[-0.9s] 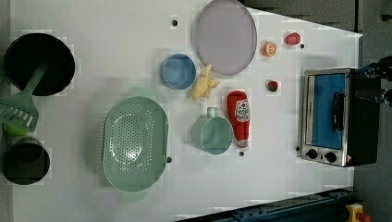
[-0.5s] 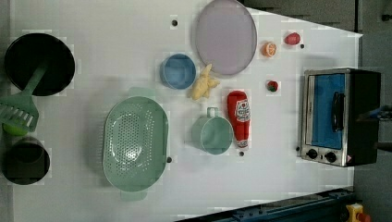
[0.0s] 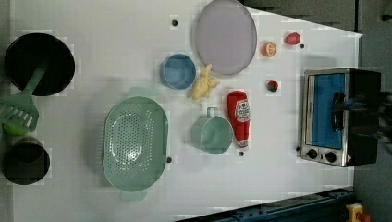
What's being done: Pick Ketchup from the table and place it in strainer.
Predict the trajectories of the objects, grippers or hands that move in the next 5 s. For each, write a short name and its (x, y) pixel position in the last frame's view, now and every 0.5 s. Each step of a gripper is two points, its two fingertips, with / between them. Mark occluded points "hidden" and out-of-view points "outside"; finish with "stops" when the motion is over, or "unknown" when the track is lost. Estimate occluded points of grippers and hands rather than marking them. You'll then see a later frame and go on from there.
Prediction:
red ketchup bottle: (239, 117) (239, 117) (239, 117) (239, 120) (241, 122) (255, 120) (277, 114) (254, 120) (190, 150) (148, 145) (133, 140)
robot gripper: (334, 107)/(354, 130) (270, 113)/(292, 120) (255, 107)/(274, 110) (239, 113)/(257, 113) (230, 118)/(246, 118) (244, 115)/(257, 116) (264, 110)/(278, 111) (239, 115)/(253, 118) (174, 143)/(188, 146) (145, 146)/(164, 148) (159, 139)/(179, 142)

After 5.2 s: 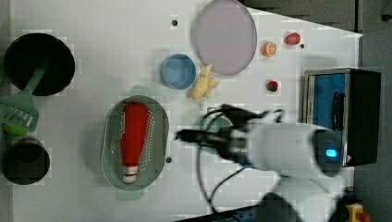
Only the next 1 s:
robot gripper: (176, 136)/(196, 139) (252, 125)/(269, 139) (328, 115)/(343, 140)

